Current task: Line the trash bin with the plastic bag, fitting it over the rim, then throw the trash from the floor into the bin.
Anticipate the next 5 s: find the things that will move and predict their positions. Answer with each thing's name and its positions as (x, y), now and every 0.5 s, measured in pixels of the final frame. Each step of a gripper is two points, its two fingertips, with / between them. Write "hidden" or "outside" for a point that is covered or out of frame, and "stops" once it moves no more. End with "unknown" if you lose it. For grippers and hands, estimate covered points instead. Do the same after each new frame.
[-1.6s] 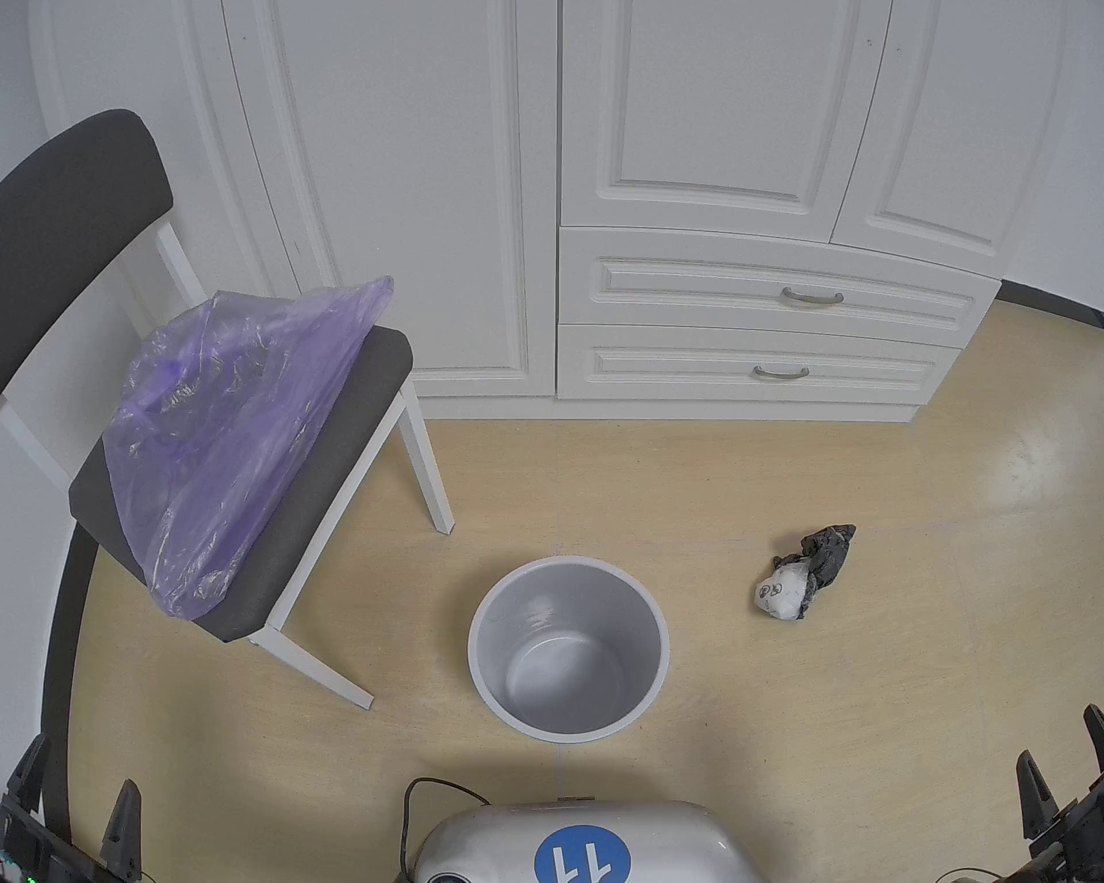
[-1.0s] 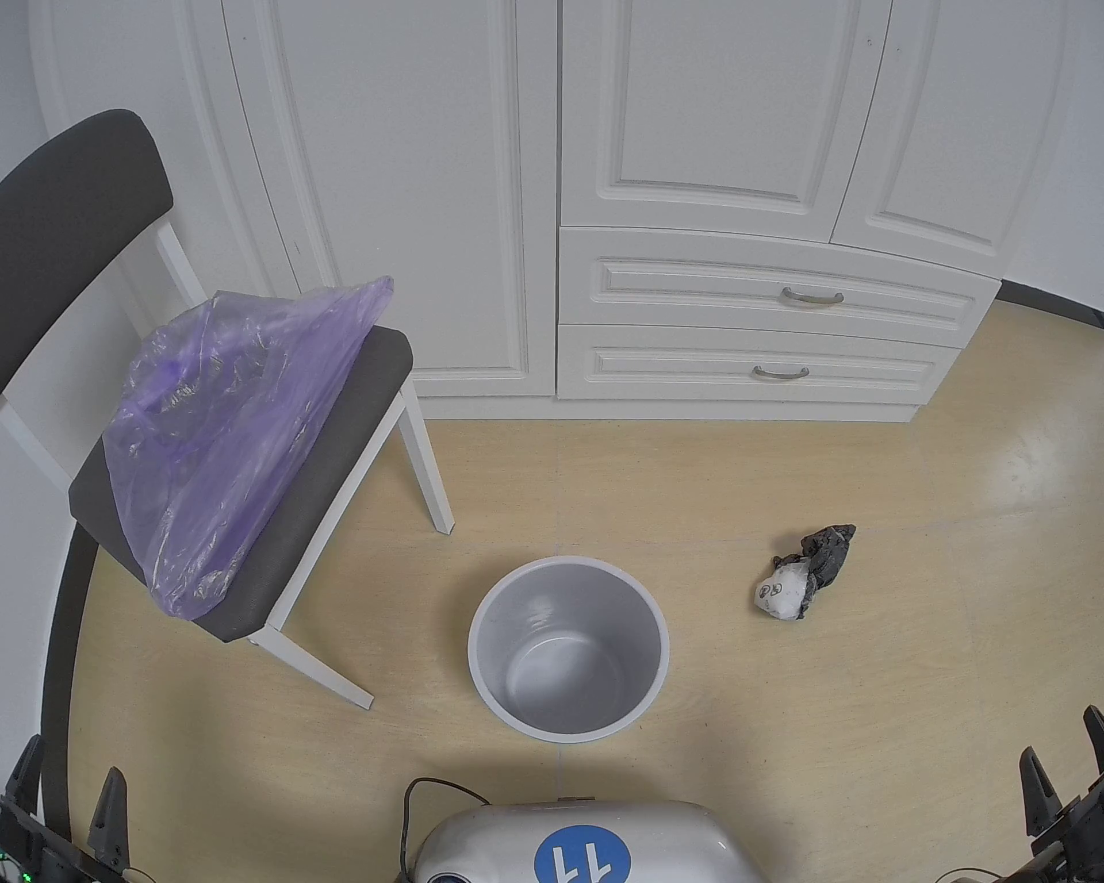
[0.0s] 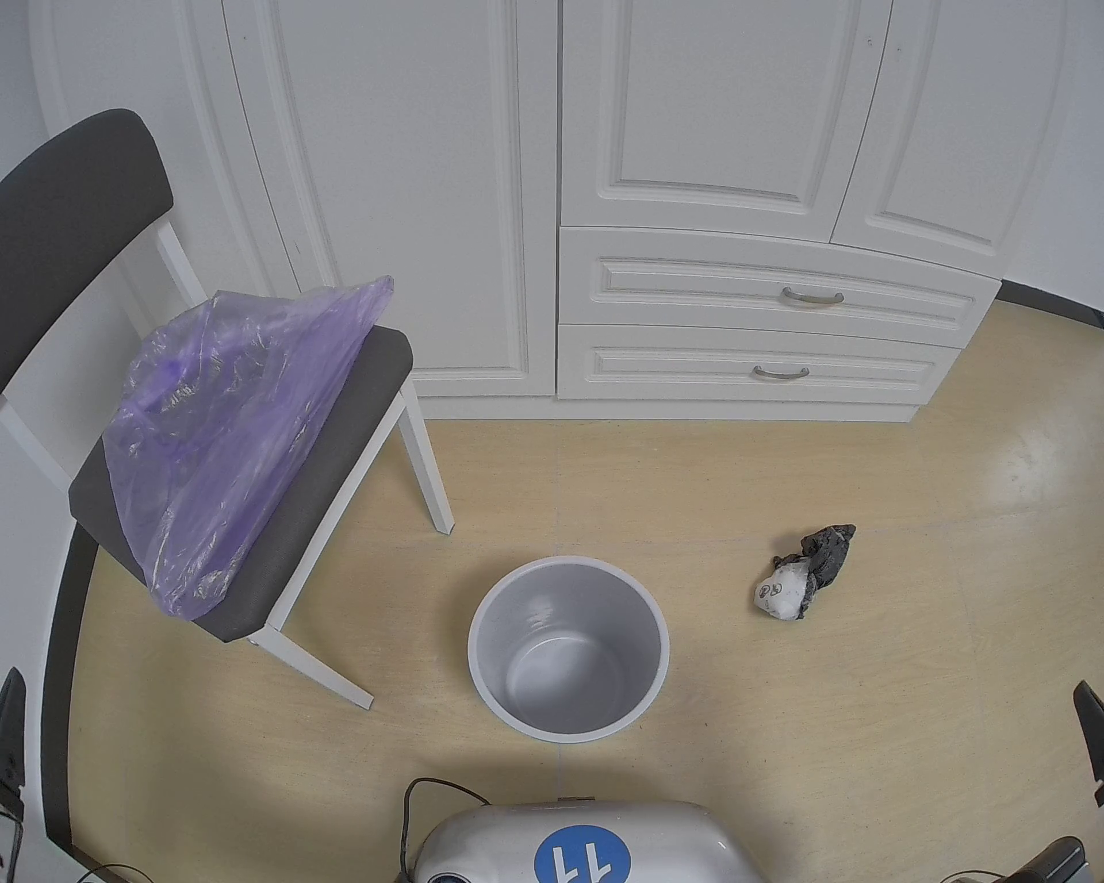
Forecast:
purple plastic bag: (231, 426) (231, 426) (231, 426) (231, 426) (231, 421) (231, 416) (231, 412) (229, 414) (227, 417) (283, 394) (350, 395)
robot's left gripper: outside/(16, 675) outside/(63, 586) (78, 581)/(164, 588) (116, 606)/(203, 615) (120, 581)/(205, 576) (110, 588)/(194, 581) (92, 563)/(174, 549) (97, 555)/(153, 545) (122, 528)/(126, 527) (232, 366)/(238, 365) (259, 273)/(265, 271)
robot's right gripper: (1078, 688)/outside (1090, 468)/outside (1032, 422)/(1085, 447) (1007, 438)/(1064, 459) (1004, 433)/(1061, 455) (1004, 434)/(1061, 455) (1001, 437)/(1059, 458) (973, 465)/(1033, 475) (960, 478)/(1022, 479) (880, 413)/(955, 415) (756, 475)/(847, 459)

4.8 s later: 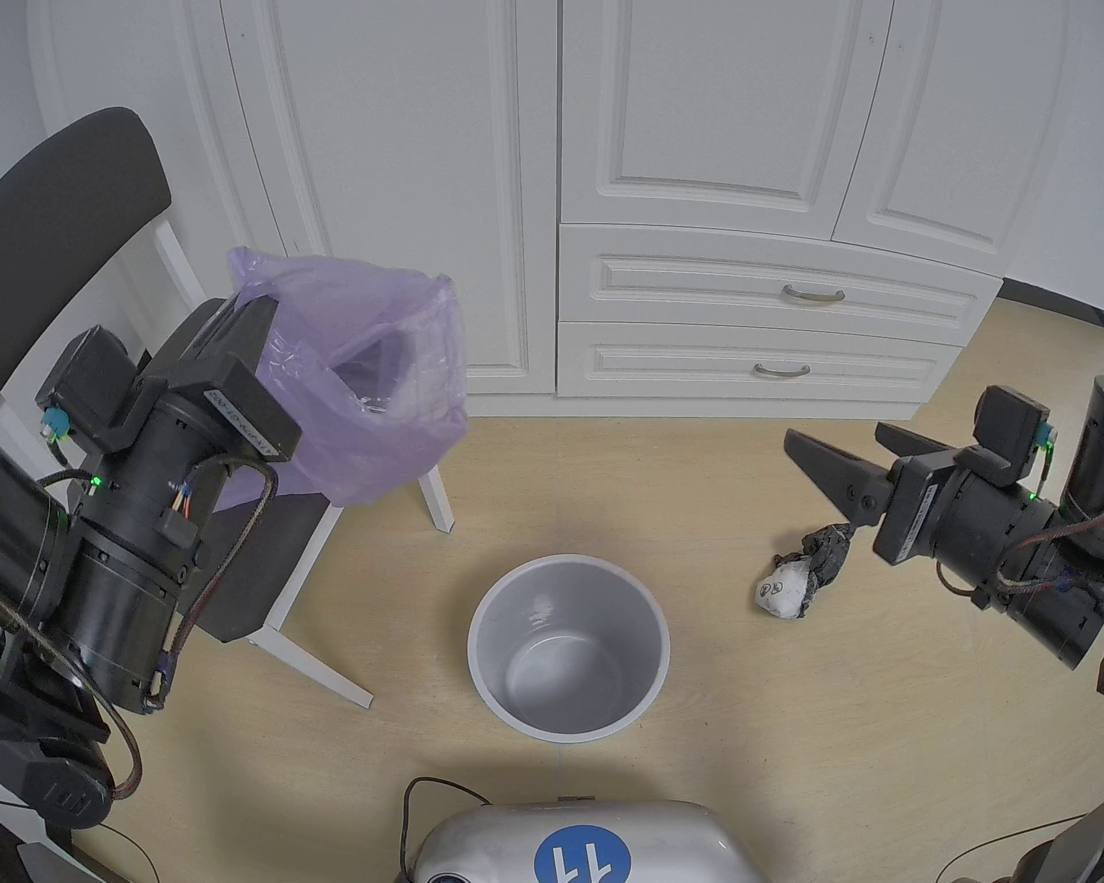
purple plastic bag: (338, 378) (367, 421) (397, 464) (413, 489) (409, 486) (405, 484) (412, 485) (421, 490) (430, 498) (433, 503) (443, 501)
robot's left gripper: (263, 288)/(269, 286) (250, 261)/(255, 259) (239, 253)/(245, 251) (227, 227)/(232, 225) (227, 212)/(232, 209) (240, 216)/(245, 213) (259, 231)/(265, 229) (265, 234)/(271, 232) (278, 228)/(283, 225) (275, 218)/(280, 215) (283, 225)/(287, 222)
robot's right gripper: (790, 441)/(876, 433) (730, 499)/(824, 482) (670, 578)/(768, 552) (626, 614)/(723, 597) (599, 599)/(677, 585) (603, 659)/(669, 637) (612, 667)/(677, 641) (619, 651)/(683, 624) (610, 603)/(675, 593) (608, 609)/(673, 599) (624, 590)/(688, 582)

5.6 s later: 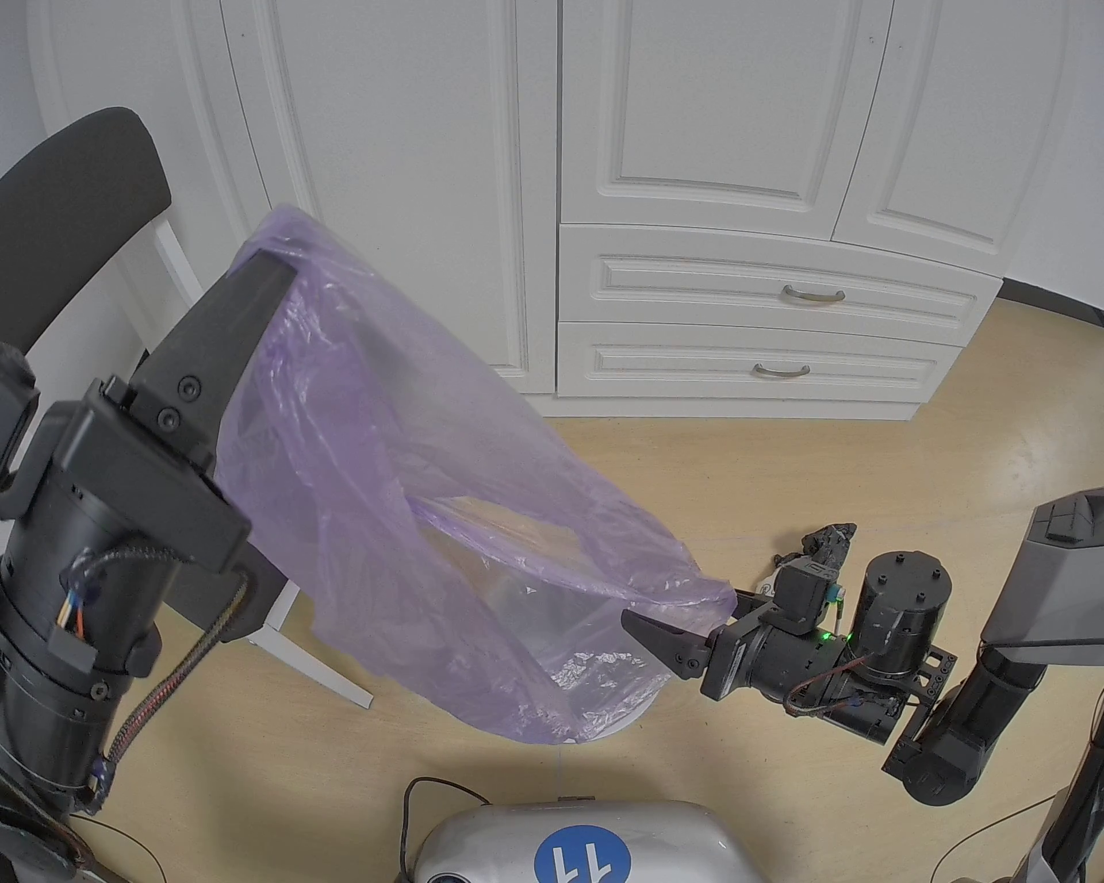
purple plastic bag: (448, 505) (448, 512) (450, 521) (467, 517) (587, 490) (629, 509) (620, 536) (611, 562) (599, 579) (588, 597) (611, 643)
robot's left gripper: (292, 236)/(297, 233) (301, 244)/(306, 241) (301, 242)/(306, 239) (314, 261)/(320, 259) (387, 461)/(393, 462) (343, 490)/(348, 491) (341, 469)/(347, 469) (365, 450)/(371, 449) (449, 435)/(454, 435) (540, 491)/(545, 491) (562, 522)/(567, 521)
robot's right gripper: (627, 618)/(696, 591) (620, 615)/(689, 584) (615, 614)/(674, 589) (675, 544)/(679, 543) (772, 412)/(775, 413) (850, 343)/(853, 345) (858, 433)/(862, 433) (828, 448)/(832, 448) (731, 426)/(736, 426) (671, 479)/(676, 478) (673, 537)/(677, 537)

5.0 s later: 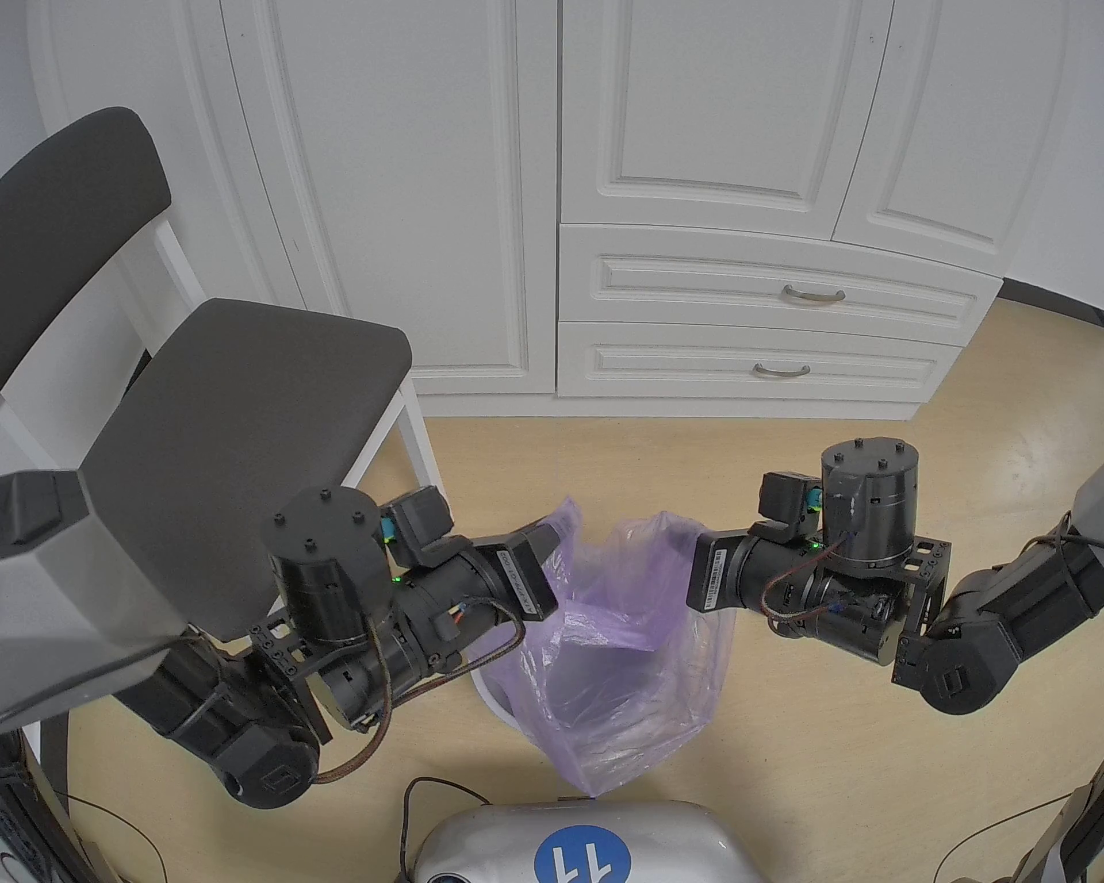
purple plastic bag: (611, 643) (624, 655) (600, 655) (600, 654) (599, 657) (598, 662) (597, 668) (595, 676) (590, 690) stops
robot's left gripper: (562, 522)/(567, 521) (581, 569)/(586, 569) (560, 554)/(564, 553) (553, 546)/(557, 545) (540, 559)/(544, 557) (499, 571)/(503, 570) (460, 599)/(465, 599) (452, 611)/(456, 611) (444, 616)/(448, 616) stops
robot's right gripper: (673, 537)/(677, 537) (655, 548)/(659, 548) (638, 562)/(642, 562) (655, 567)/(658, 568) (654, 564)/(657, 565) (679, 557)/(682, 558) (729, 584)/(732, 583) (748, 627)/(751, 625) (736, 661)/(740, 659) (742, 665)/(746, 663) (718, 682)/(770, 653)

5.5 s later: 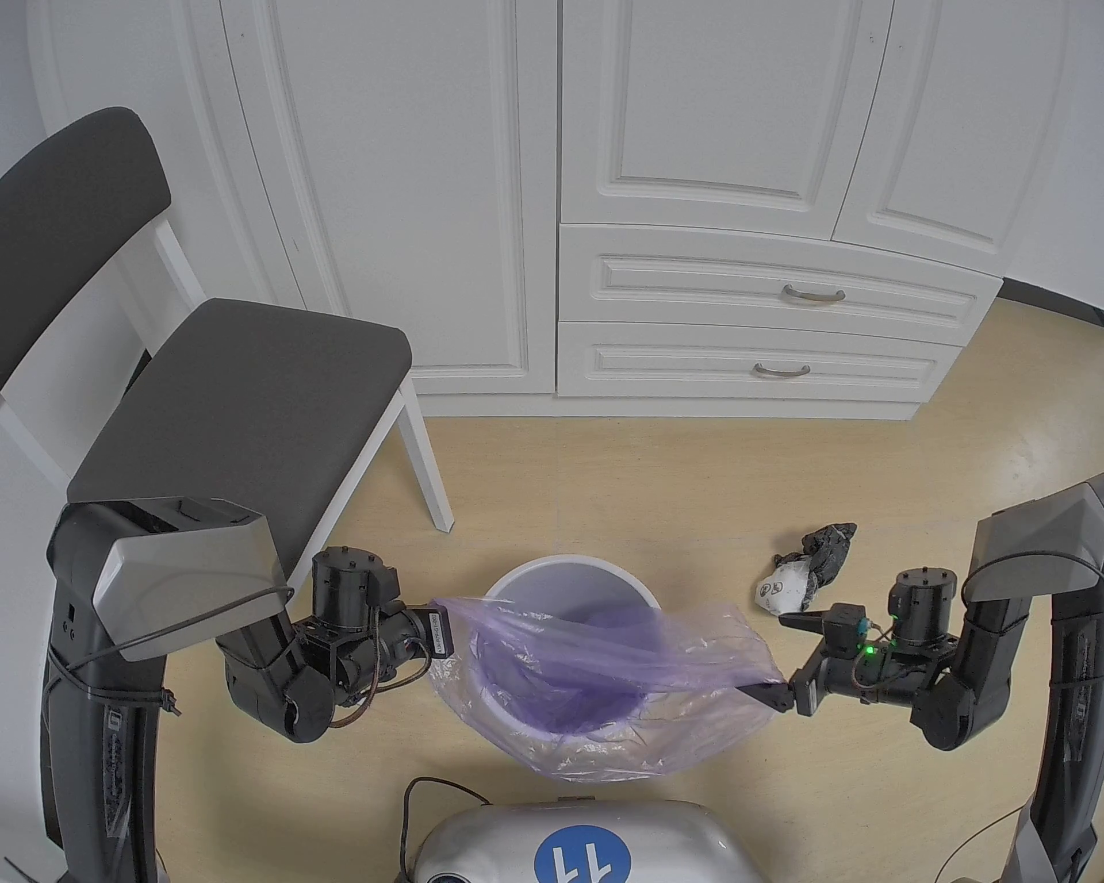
purple plastic bag: (597, 686) (601, 690) (601, 689) (599, 687) (598, 686) (597, 684) (599, 683) (599, 680) (599, 667) (600, 654) (601, 643)
robot's left gripper: (438, 608)/(442, 608) (440, 611)/(444, 611) (441, 610)/(445, 610) (442, 602)/(446, 602) (442, 597)/(446, 597) (427, 602)/(462, 601) (411, 603)/(481, 601) (410, 604)/(481, 602) (411, 606)/(481, 605) (411, 595)/(482, 593) (416, 571)/(486, 567)
robot's right gripper: (735, 680)/(780, 624) (757, 730)/(778, 680) (781, 700)/(797, 660) (686, 604)/(735, 563) (617, 614)/(689, 569) (559, 648)/(623, 584) (558, 636)/(620, 574) (575, 653)/(630, 590) (587, 591)/(589, 587) (591, 525)/(594, 522) (600, 503)/(603, 500)

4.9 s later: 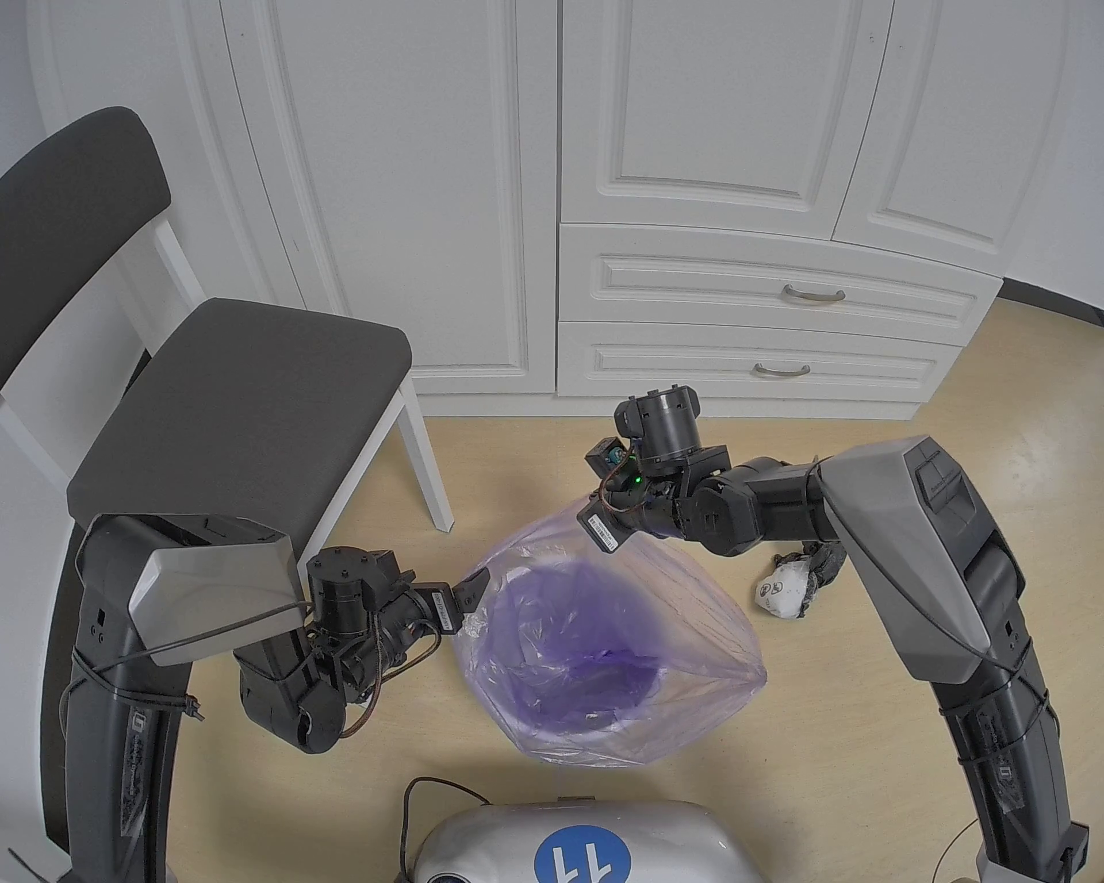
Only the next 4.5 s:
robot's left gripper: (415, 575)/(485, 571) (418, 575)/(487, 571) (418, 575)/(487, 571) (422, 599)/(492, 595) (414, 583)/(485, 572) (419, 576)/(489, 563) (423, 573)/(493, 559) (423, 591)/(496, 583) (418, 574)/(488, 563) (407, 576)/(475, 563)
robot's right gripper: (595, 499)/(598, 497) (595, 509)/(619, 487) (583, 526)/(655, 488) (645, 583)/(723, 555) (685, 588)/(758, 572) (682, 553)/(752, 562) (686, 546)/(755, 555) (704, 633)/(773, 615) (707, 609)/(773, 604) (696, 600)/(760, 605)

